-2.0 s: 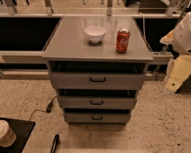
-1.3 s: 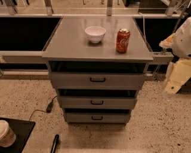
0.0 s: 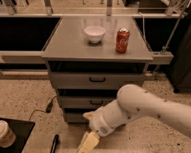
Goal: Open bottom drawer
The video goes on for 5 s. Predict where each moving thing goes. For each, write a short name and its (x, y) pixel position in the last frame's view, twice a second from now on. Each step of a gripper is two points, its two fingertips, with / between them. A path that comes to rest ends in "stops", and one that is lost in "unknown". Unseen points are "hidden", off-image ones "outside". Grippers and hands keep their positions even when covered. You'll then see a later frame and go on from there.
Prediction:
robot gripper with yellow fingers: (83, 115)/(79, 152) (83, 118)/(80, 152) (83, 120)/(78, 152) (93, 132)/(88, 152) (101, 136)/(96, 152) (107, 134)/(100, 152) (112, 129)/(103, 152) (119, 119)/(110, 147) (121, 116)/(112, 145) (122, 111)/(110, 140) (123, 107)/(110, 135)

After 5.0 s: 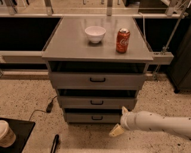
robot gripper with yellow fingers: (123, 107)/(110, 135) (123, 107)/(110, 135) (125, 108)/(112, 134) (125, 108)/(112, 132) (124, 109)/(111, 132) (121, 109)/(109, 131) (114, 110)/(104, 128) (114, 110)/(104, 128) (115, 110)/(104, 128) (116, 110)/(105, 128) (117, 110)/(105, 128)

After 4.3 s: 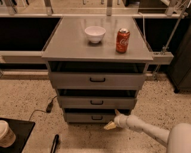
robot gripper with yellow fingers: (115, 109)/(104, 128) (117, 110)/(105, 128) (118, 110)/(106, 128) (119, 110)/(106, 128) (117, 109)/(105, 126) (117, 109)/(104, 124) (117, 109)/(104, 124) (115, 110)/(106, 120) (113, 111)/(107, 119) (113, 113)/(108, 120) (112, 115)/(108, 121)

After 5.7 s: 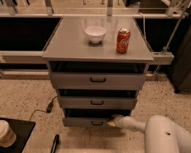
gray drawer with black handle: (97, 118) (98, 119) (97, 120) (97, 121) (97, 121) (97, 122) (97, 122) (97, 122) (97, 123) stops
robot gripper with yellow fingers: (112, 116)/(107, 123) (112, 118)/(108, 125) (112, 119)/(108, 126) (112, 121)/(108, 127) (111, 122)/(107, 128) (111, 122)/(107, 129) (111, 123)/(107, 130) (111, 124)/(107, 131) (111, 125)/(107, 132) (111, 127)/(107, 134) (112, 128)/(107, 135)

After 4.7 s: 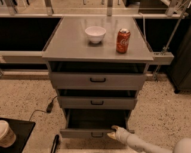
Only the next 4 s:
robot gripper with yellow fingers: (112, 127)/(107, 134) (112, 128)/(107, 135) (112, 129)/(107, 136) (112, 130)/(107, 138) (112, 131)/(107, 139) (112, 131)/(107, 139) (112, 130)/(107, 139) (114, 129)/(106, 140) (120, 125)/(104, 145)

